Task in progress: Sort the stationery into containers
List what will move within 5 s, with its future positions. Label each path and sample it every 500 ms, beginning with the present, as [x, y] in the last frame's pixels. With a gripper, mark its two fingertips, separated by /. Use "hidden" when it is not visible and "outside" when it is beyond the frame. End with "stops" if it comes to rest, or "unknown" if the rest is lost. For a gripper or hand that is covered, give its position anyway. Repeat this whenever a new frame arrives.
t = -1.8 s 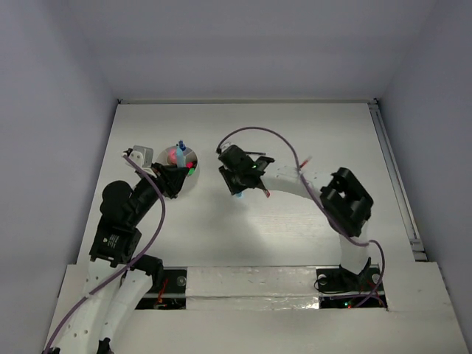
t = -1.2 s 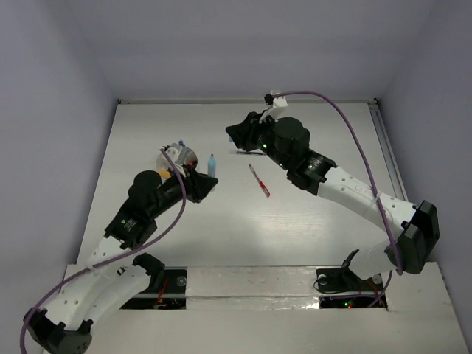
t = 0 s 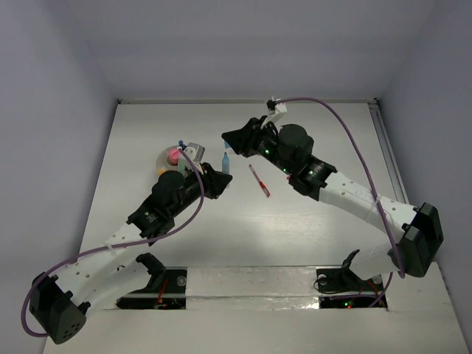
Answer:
light blue highlighter: [226, 169] [225, 169] [225, 169] [224, 169] [223, 167] [221, 167] [216, 173] [212, 178] [213, 181] [212, 178] [198, 161]
light blue cap: [227, 143] [225, 145] [223, 147] [221, 150] [220, 152] [219, 155] [215, 161] [212, 166] [212, 167] [211, 164] [196, 150]
left gripper: [222, 173]/[232, 177] [222, 172]/[232, 176] [221, 172]/[232, 176] [221, 172]/[232, 176] [219, 170]/[230, 174] [218, 170]/[229, 174] [213, 178]/[222, 183] [208, 183]/[217, 188] [207, 178]/[216, 183] [198, 174]/[211, 179] [155, 176]/[183, 181]
right gripper: [222, 135]/[229, 143] [220, 137]/[227, 145] [217, 139]/[225, 146] [215, 142]/[222, 150] [214, 144]/[221, 152] [213, 147]/[221, 154] [211, 156]/[217, 162] [209, 163]/[215, 169] [208, 162]/[214, 168] [206, 156]/[212, 164] [192, 142]/[195, 150]

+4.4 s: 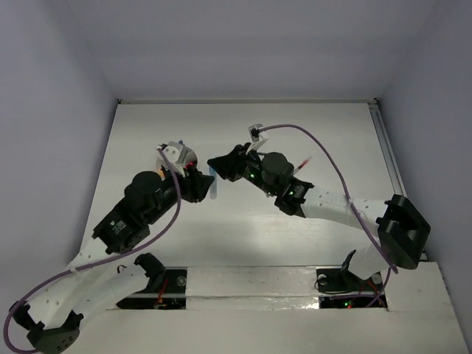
light blue highlighter: [213, 183] [204, 160] [175, 165] [172, 163] [169, 165] [172, 163] [178, 170] [188, 170] [192, 168] stops
light blue cap: [212, 169] [203, 149] [169, 155] [165, 154] [163, 159] [165, 156] [172, 163] [185, 165] [191, 164] stops
left gripper: [206, 175]/[215, 178] [165, 174]/[193, 181] [119, 184]/[146, 178] [121, 182]/[149, 176] [121, 180]/[150, 176] [123, 178]/[153, 176] [125, 178]/[154, 176] [128, 176]/[158, 175] [135, 174]/[165, 173] [146, 170]/[175, 172] [153, 168]/[182, 172]
right gripper: [207, 161]/[214, 168] [198, 140]/[204, 147] [169, 150]/[163, 158] [166, 149]/[160, 157] [164, 155]/[158, 162] [168, 152]/[161, 158] [175, 159]/[167, 165] [180, 159]/[180, 175] [200, 160]/[205, 175] [231, 163]/[238, 169] [251, 168]/[259, 166]

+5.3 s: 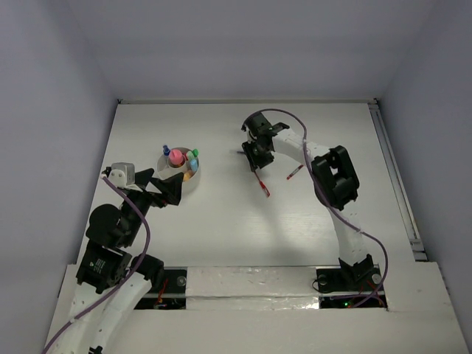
red pen: [260, 181] [261, 181] [258, 183] [186, 163] [164, 165] [160, 161] [161, 159] [166, 164] [164, 175] stops
left gripper: [153, 168]/[183, 173] [153, 168]/[182, 173] [151, 168]/[181, 173] [139, 170]/[169, 172] [126, 173]/[158, 170] stops
right gripper: [252, 171]/[260, 168] [254, 169]/[258, 167] [248, 170]/[252, 169] [177, 149]/[180, 152] [156, 151]/[159, 156] [152, 148]/[155, 153] [153, 148]/[156, 153] [157, 149]/[163, 162] [170, 148]/[177, 165] [222, 140]/[231, 146] [237, 140]/[246, 149]

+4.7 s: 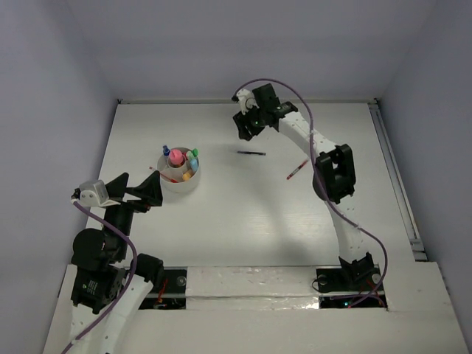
black pen: [248, 153] [248, 153] [246, 153] [242, 153] [224, 144] [160, 162] [155, 164] [158, 169] [162, 173] stops
right gripper: [240, 137]/[249, 140] [235, 141]/[244, 154] [233, 150]/[240, 155] [234, 150]/[238, 148] [218, 139]/[221, 139] [153, 154]/[153, 160] [147, 158]/[148, 163] [151, 163]/[153, 169] [156, 164]/[161, 175] [184, 146]/[193, 166] [243, 129]/[256, 144]

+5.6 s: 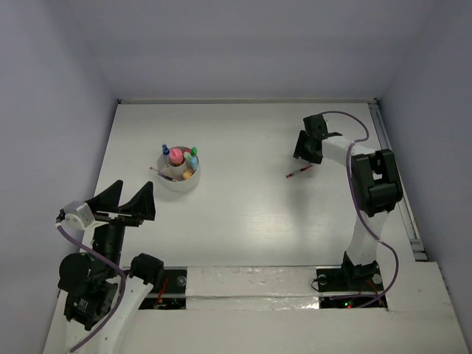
red pen with clear cap: [302, 170] [302, 170] [301, 170] [306, 168] [276, 157] [228, 152] [167, 159] [164, 166] [163, 171] stops
left gripper: [122, 180]/[153, 181] [123, 180]/[153, 181] [123, 180]/[153, 181] [123, 180]/[153, 181] [127, 177]/[157, 177] [128, 173]/[160, 172] [126, 171]/[158, 168] stops
right gripper: [294, 157]/[309, 163] [298, 155]/[314, 161] [297, 162]/[316, 169] [303, 163]/[311, 165] [272, 147]/[278, 152] [221, 140]/[226, 147] [159, 151]/[161, 156] [155, 158]/[156, 163] [154, 165]/[156, 169] [156, 163]/[169, 179] [174, 148]/[174, 174]

